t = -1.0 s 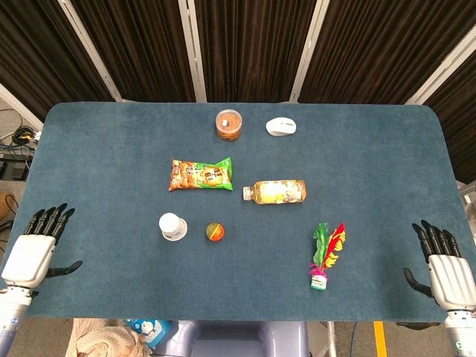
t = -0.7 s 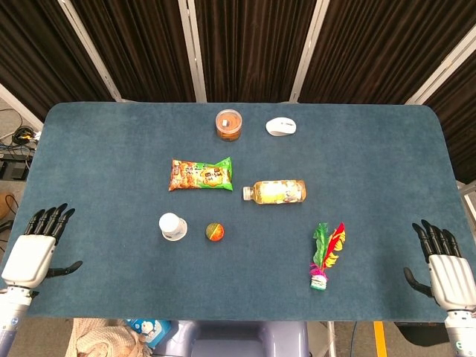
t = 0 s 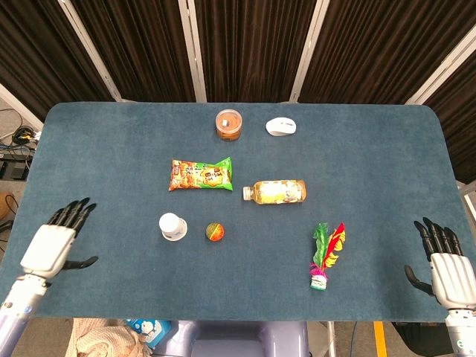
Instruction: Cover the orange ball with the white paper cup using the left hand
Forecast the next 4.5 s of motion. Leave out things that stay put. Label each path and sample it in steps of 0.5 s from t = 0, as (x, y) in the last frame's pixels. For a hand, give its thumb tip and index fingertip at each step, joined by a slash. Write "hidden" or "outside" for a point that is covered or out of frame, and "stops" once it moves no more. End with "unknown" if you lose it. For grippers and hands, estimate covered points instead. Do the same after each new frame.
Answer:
white paper cup: (173, 227) (173, 227) (173, 227) (176, 225) (183, 222) (205, 223) (212, 227) (214, 232) stops
left robot hand: (97, 257)/(96, 204) (134, 243)/(141, 194) (165, 241)/(175, 202) (172, 236)/(179, 202) (179, 231)/(184, 202) (200, 233)/(206, 204) (208, 236)/(214, 207) (198, 245)/(210, 203) (166, 246)/(172, 199) (103, 254)/(97, 199)
right robot hand: (406, 266)/(415, 221) (405, 266)/(415, 222) (405, 265)/(415, 221) (405, 265)/(415, 220) (405, 265)/(414, 220) (405, 265)/(414, 220) (411, 270)/(421, 226) (411, 273)/(421, 229) (410, 271)/(420, 227) (409, 271)/(418, 226)

